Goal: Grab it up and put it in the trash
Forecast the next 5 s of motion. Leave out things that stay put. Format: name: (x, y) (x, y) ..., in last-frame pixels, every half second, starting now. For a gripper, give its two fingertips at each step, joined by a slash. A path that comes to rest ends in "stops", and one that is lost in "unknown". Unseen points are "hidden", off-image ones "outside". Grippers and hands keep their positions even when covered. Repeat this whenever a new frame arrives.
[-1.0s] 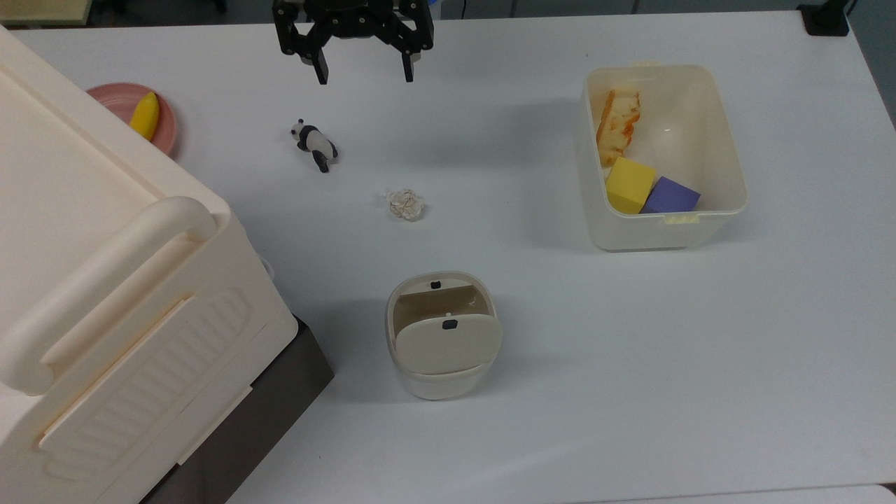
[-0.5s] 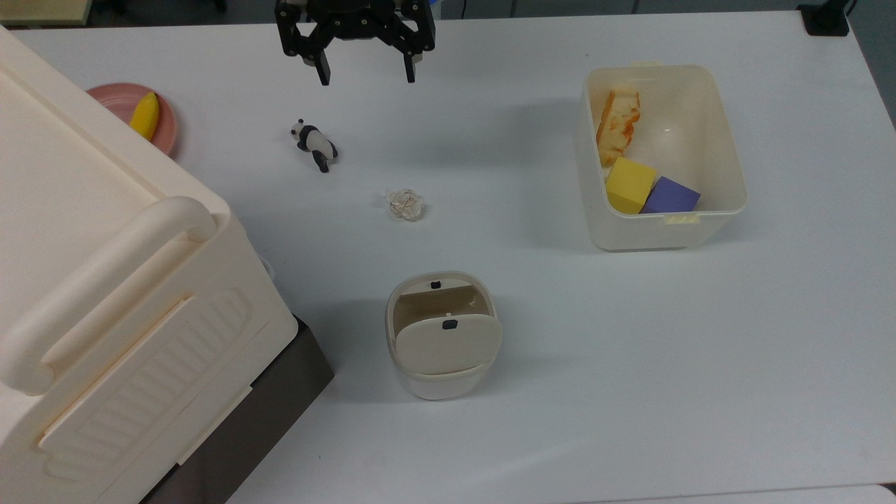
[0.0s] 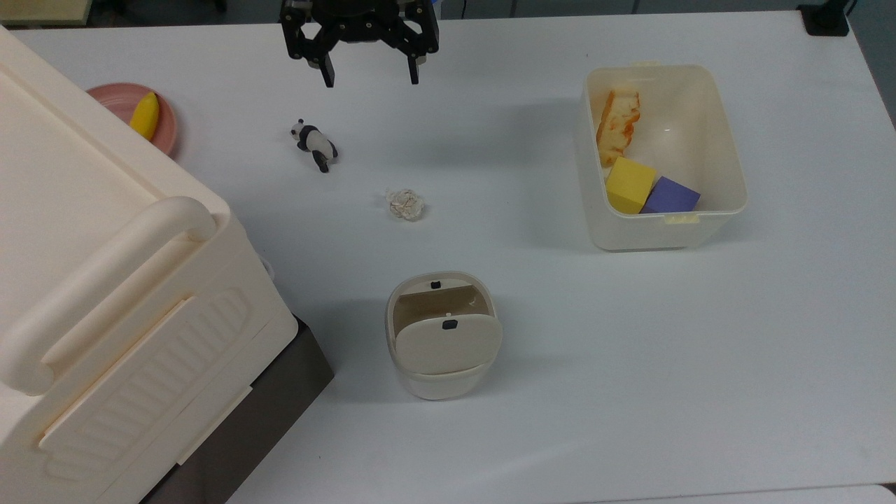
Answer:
crumpled white paper ball: (405, 204) (405, 204) (405, 204) (405, 204) (405, 204) (404, 207) (400, 217) (397, 222) (396, 228) (417, 240) (454, 283)
gripper: (333, 83)/(410, 79) (352, 118)/(426, 113) (368, 146)/(435, 142) (363, 177)/(425, 173) (365, 188)/(424, 184) (375, 195)/(427, 191) (394, 211)/(410, 210) (399, 212)/(405, 211) (399, 219)/(404, 218) (413, 230)/(419, 229) (460, 281)/(466, 280)

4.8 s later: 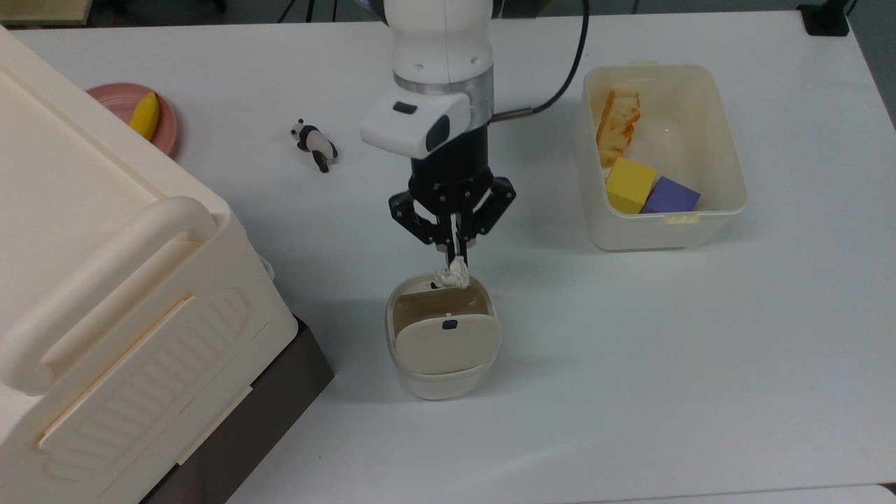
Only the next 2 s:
crumpled white paper ball: (454, 274) (455, 300) hidden hidden hidden
gripper: (452, 260)/(458, 259) (457, 293)/(464, 292) (423, 292)/(492, 278) (390, 196)/(465, 184) (344, 90)/(425, 85)

